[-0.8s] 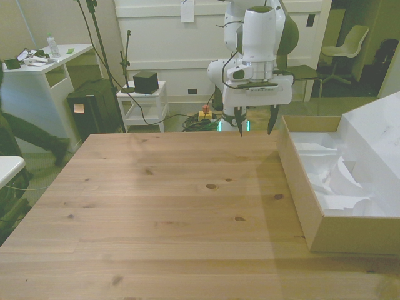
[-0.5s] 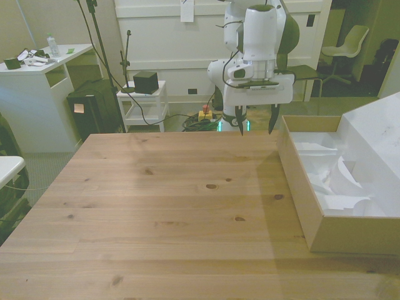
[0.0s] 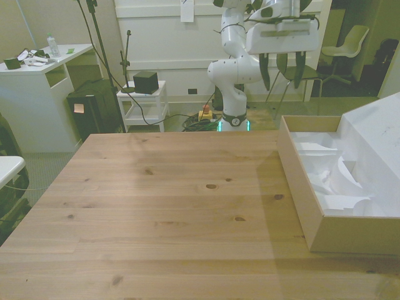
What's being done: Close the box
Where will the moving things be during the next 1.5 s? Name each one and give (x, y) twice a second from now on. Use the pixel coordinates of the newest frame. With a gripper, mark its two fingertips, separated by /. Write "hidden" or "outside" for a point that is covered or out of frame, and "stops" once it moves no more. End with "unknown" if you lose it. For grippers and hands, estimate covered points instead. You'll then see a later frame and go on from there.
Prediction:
gripper: (269, 89)/(295, 87) (337, 56)/(357, 56) outside outside

